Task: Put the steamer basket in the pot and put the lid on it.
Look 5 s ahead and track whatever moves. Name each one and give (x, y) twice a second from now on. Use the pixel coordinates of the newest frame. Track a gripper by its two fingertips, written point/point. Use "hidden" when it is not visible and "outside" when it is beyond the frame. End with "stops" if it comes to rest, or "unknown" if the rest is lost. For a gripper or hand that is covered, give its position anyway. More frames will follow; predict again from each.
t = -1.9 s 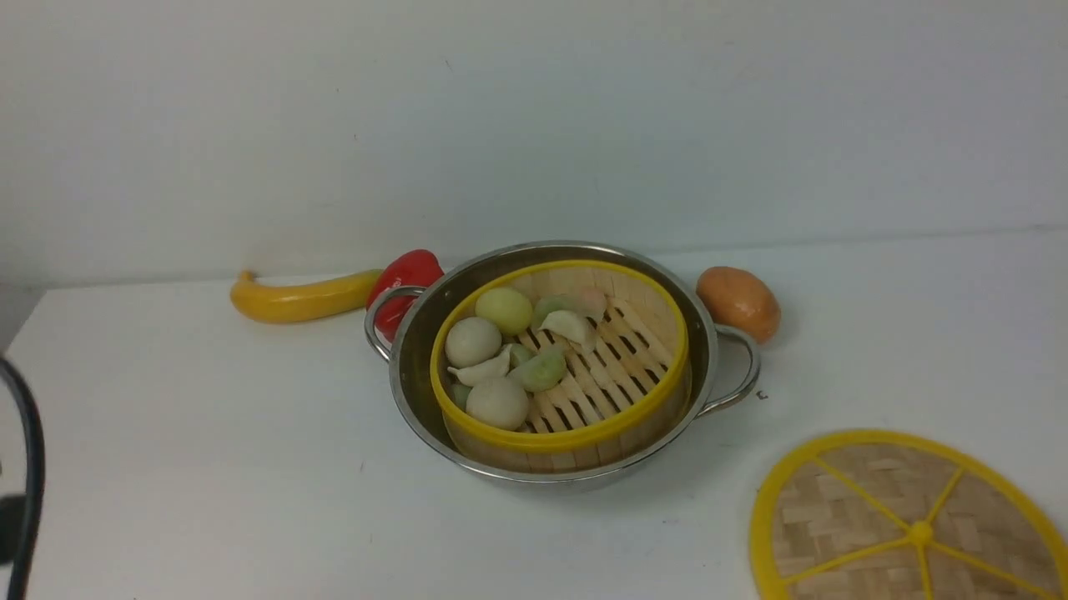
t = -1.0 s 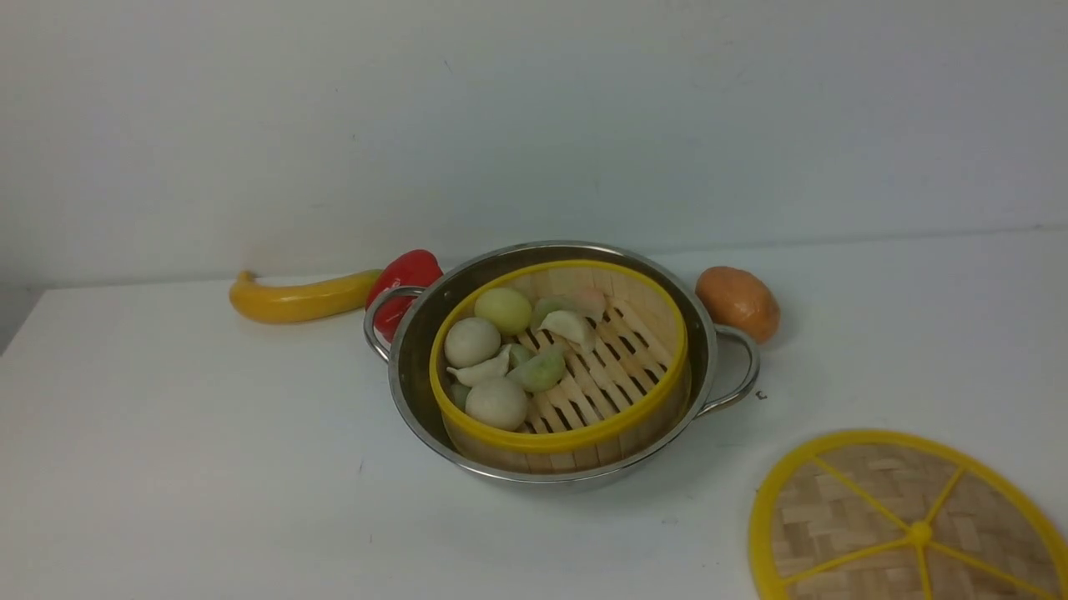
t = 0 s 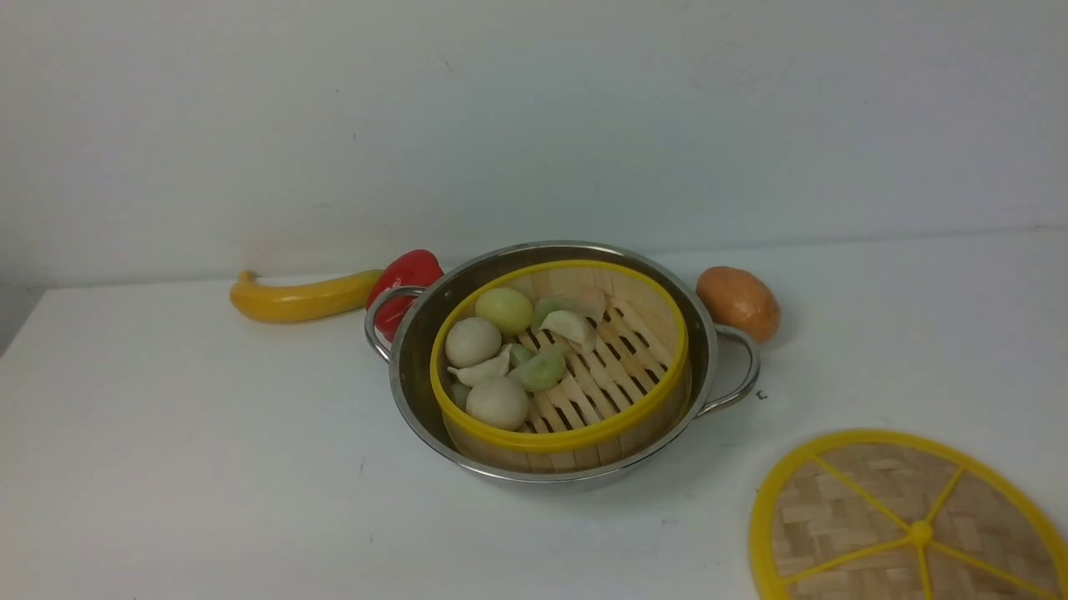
robot's right gripper: outside outside outside outside outside outside outside (1043, 438)/outside (982, 469)/(1021, 458) (922, 483)/(970, 463) (891, 497)/(931, 480)

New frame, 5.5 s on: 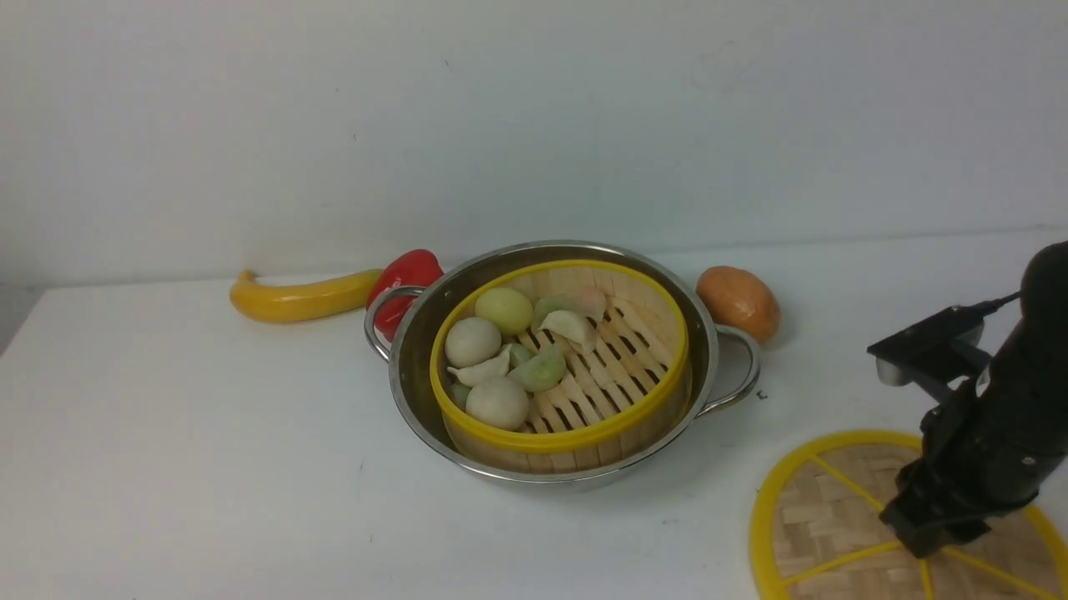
yellow-rimmed woven bamboo lid: (916, 552) (914, 532) (909, 463) (897, 371) (875, 370) (767, 348) (637, 309) (585, 315) (551, 337) (565, 350) (564, 346)
robot's right gripper: (892, 520)/(923, 507) (897, 518)/(915, 510) (882, 404)/(899, 397) (873, 286)/(890, 278) (869, 287)/(885, 279) (740, 244)/(755, 236) (606, 228)/(619, 220) (561, 241)/(573, 232) (532, 266)/(544, 257) (544, 287)/(555, 277) (540, 286)/(551, 276)

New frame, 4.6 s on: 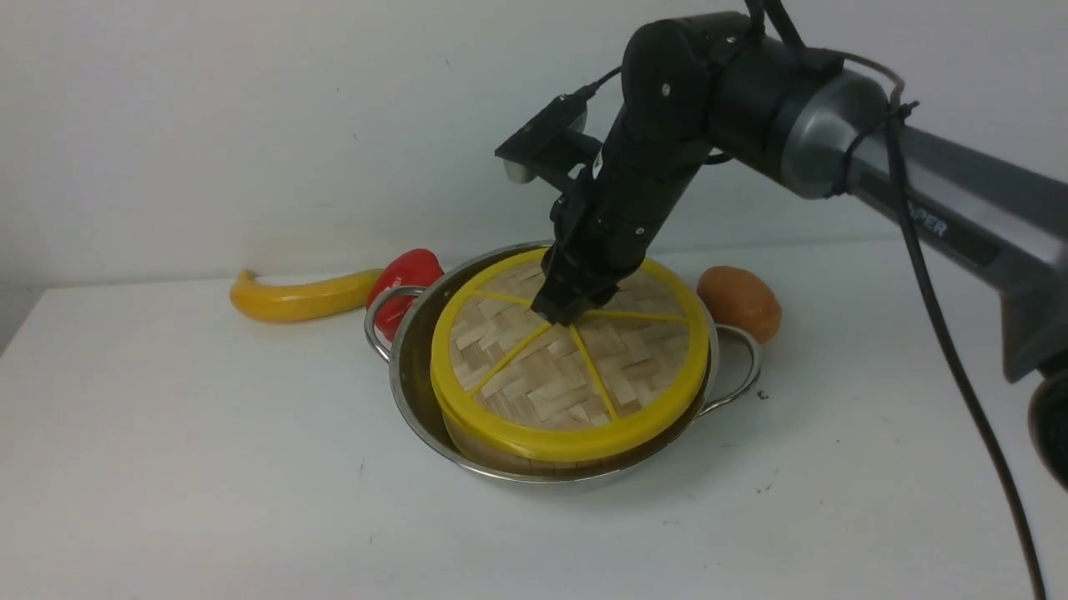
yellow-rimmed woven bamboo lid: (569, 353) (562, 343) (556, 347) (559, 342) (556, 333) (551, 333) (549, 333) (550, 334) (551, 340) (559, 342) (557, 350)
robot's right gripper: (542, 288)/(553, 278) (536, 278)/(548, 268) (526, 286)/(537, 276) (530, 275)/(542, 264) (524, 266)/(535, 256) (522, 267)/(533, 257) (526, 265)/(538, 256) (518, 238)/(531, 229) (523, 267)/(536, 258) (529, 272)/(541, 263) (528, 286)/(540, 277)

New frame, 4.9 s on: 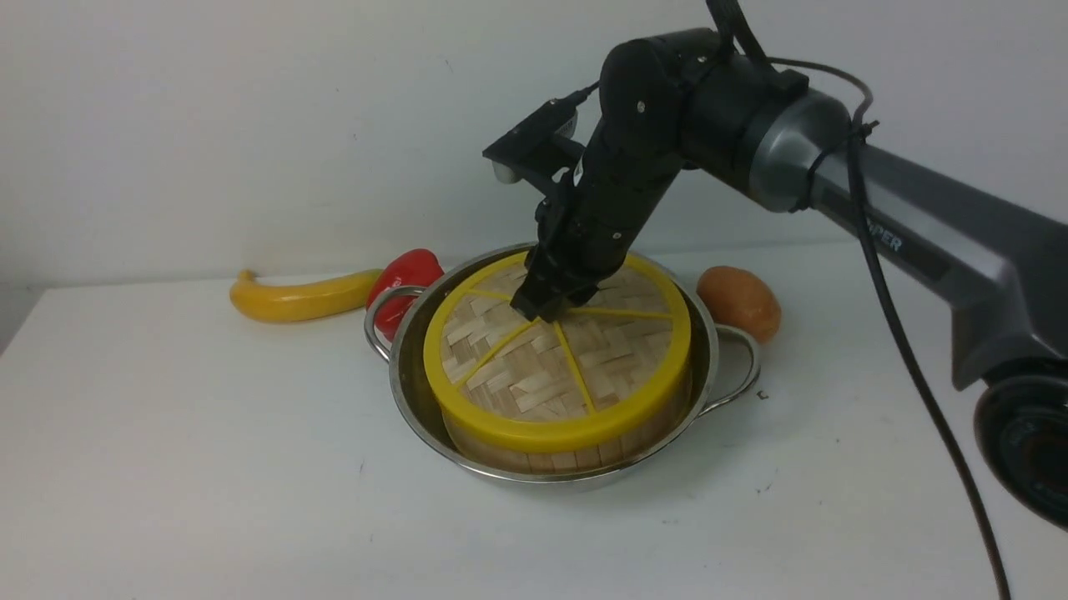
robot's right gripper: (528, 286)/(540, 277) (526, 282)/(538, 272) (525, 281)/(537, 272) (521, 289)/(559, 256) (503, 232)/(551, 202) outside outside outside outside outside outside

